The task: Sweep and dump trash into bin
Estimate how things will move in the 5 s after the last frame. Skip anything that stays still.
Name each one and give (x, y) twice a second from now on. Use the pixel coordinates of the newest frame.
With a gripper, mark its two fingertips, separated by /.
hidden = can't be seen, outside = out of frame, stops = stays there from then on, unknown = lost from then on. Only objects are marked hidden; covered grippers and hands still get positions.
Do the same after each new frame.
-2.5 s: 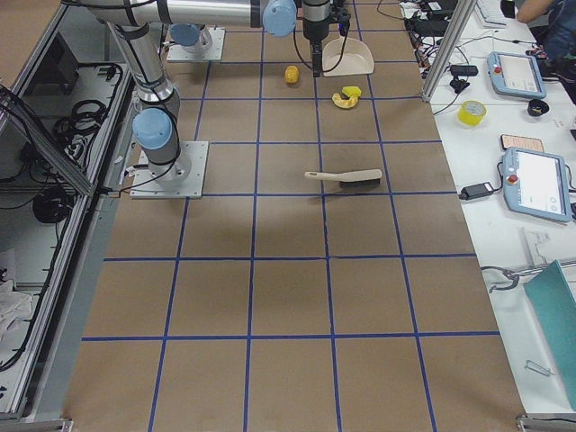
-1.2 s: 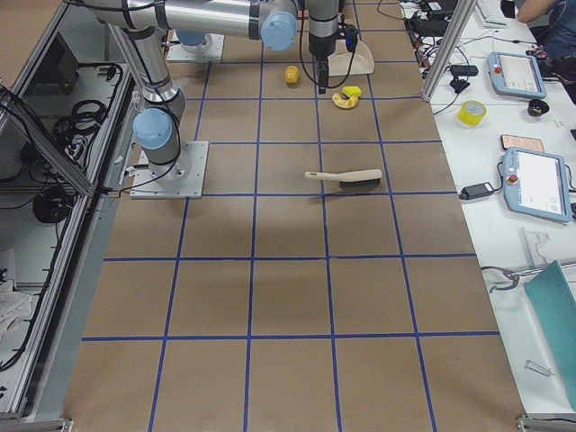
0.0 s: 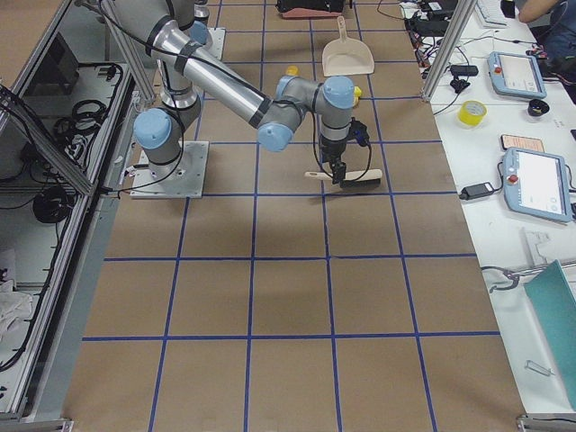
cream hand brush with black bristles: (347, 177) (347, 177) (347, 177) (347, 177) (348, 176) (350, 165) (352, 154) (352, 140) (351, 125) (349, 110) (346, 103)
robot's left gripper: (349, 11)/(331, 14) (349, 20)/(331, 23) (352, 23)/(334, 25) (348, 25)/(330, 27) (348, 26)/(331, 28) (346, 28)/(332, 30) (343, 28)/(337, 29) (343, 30)/(337, 31) stops
robot's right gripper: (325, 163)/(335, 183) (327, 164)/(332, 185) (324, 168)/(329, 187) (322, 172)/(326, 186) (317, 172)/(320, 184) (317, 176)/(318, 182) (321, 165)/(322, 171) (325, 131)/(325, 136) (324, 115)/(324, 119) (323, 106)/(323, 110) (321, 99)/(321, 104)

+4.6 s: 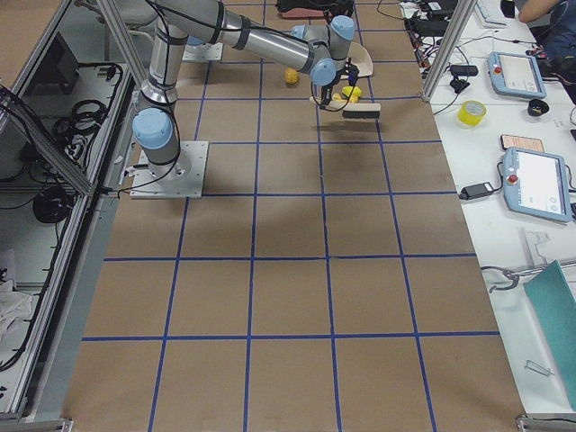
cream hand brush with black bristles: (349, 108) (346, 102) (342, 96) (341, 86) (341, 74) (337, 62) (341, 59) (336, 60) (314, 69) (295, 77) (296, 72)
beige dustpan: (348, 57) (348, 57) (348, 58) (347, 59) (346, 59) (346, 59) (343, 57) (336, 54) (319, 50) (304, 47) (302, 48)
yellow sponge: (352, 91) (352, 88) (352, 85) (350, 76) (348, 67) hidden hidden hidden hidden (299, 52) (297, 52)
curved croissant piece: (345, 101) hidden hidden hidden hidden (337, 72) (336, 69) (329, 65) (310, 60) (293, 56) (291, 56)
robot's left gripper: (340, 33)/(334, 34) (341, 32)/(334, 33) (340, 35)/(334, 36) (340, 36)/(333, 37) (340, 37)/(333, 37) (340, 36)/(334, 37) (341, 33)/(335, 34) (339, 28)/(332, 28) (326, 21)/(319, 21) (307, 21)/(301, 20) (302, 22)/(296, 21)
robot's right gripper: (322, 105)/(322, 109) (320, 98)/(320, 103) (317, 93)/(316, 97) (316, 82)/(315, 86) (319, 68)/(317, 72) (314, 55)/(312, 59) (314, 52)/(312, 56) (314, 52)/(313, 56) (290, 63)/(288, 67) (270, 72)/(268, 75) (265, 71)/(264, 75)

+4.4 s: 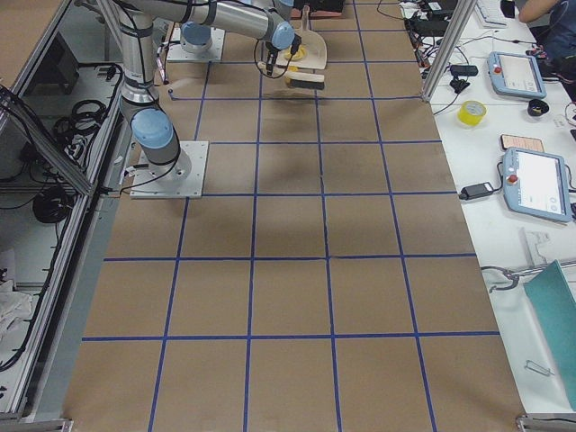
cream hand brush with black bristles: (295, 77) (296, 73) (296, 68) (299, 64) (303, 60) (308, 56) (320, 72) (337, 95) (350, 119) (351, 142) (353, 166)
orange-yellow oval lump: (292, 75) (293, 67) (295, 59) (297, 56) (300, 53) (303, 50) hidden hidden hidden hidden hidden
robot's left gripper: (309, 20)/(302, 20) (302, 22)/(296, 21) (303, 22)/(296, 21) (303, 22)/(297, 21) (304, 21)/(298, 20) (308, 20)/(302, 20) (312, 15)/(305, 16) outside outside outside outside
robot's right gripper: (271, 71)/(270, 75) (265, 72)/(264, 76) (271, 67)/(270, 72) (278, 52)/(277, 56) (279, 51)/(278, 55) (281, 51)/(280, 55) (292, 58)/(292, 62) (307, 76)/(307, 80) (318, 121)/(319, 126) (321, 156)/(322, 161) (322, 170)/(323, 176)

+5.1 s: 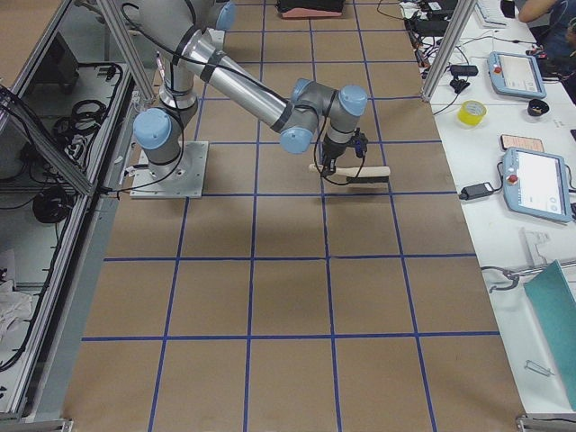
beige dustpan: hidden hidden hidden hidden hidden hidden hidden (343, 3) (345, 12) (350, 30) (350, 41)
robot's left gripper: outside outside outside outside outside outside outside outside outside (350, 9)/(343, 10) (347, 19)/(341, 20)
robot's right gripper: (323, 171)/(323, 177) (322, 173)/(322, 178) (322, 174)/(322, 179) (321, 175)/(321, 181) (320, 175)/(321, 181) (320, 176)/(321, 181) (320, 176)/(320, 182) (320, 176)/(320, 182) (321, 173)/(321, 184) (323, 167)/(324, 185) (326, 151)/(327, 171)

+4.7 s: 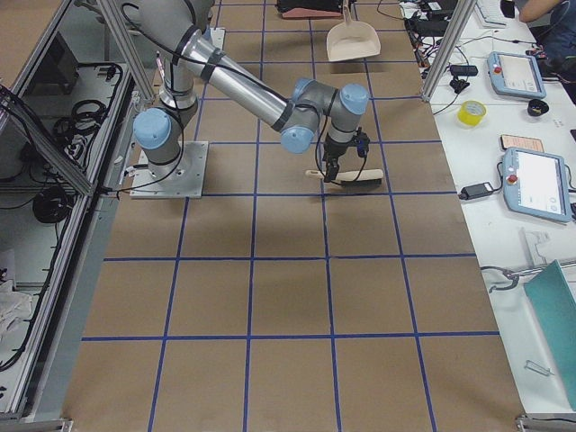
beige dustpan: (352, 38) (348, 44) (345, 49) stops
robot's left gripper: (349, 14)/(342, 15) (347, 22)/(340, 23) (344, 26)/(337, 26) (346, 25)/(333, 25) (350, 11)/(331, 13) outside/(330, 5) outside outside outside outside outside
robot's right gripper: (325, 162)/(326, 181) (326, 140)/(328, 159) (324, 99)/(325, 116) (319, 84)/(321, 101) (308, 76)/(310, 94) (299, 59)/(300, 78) stops

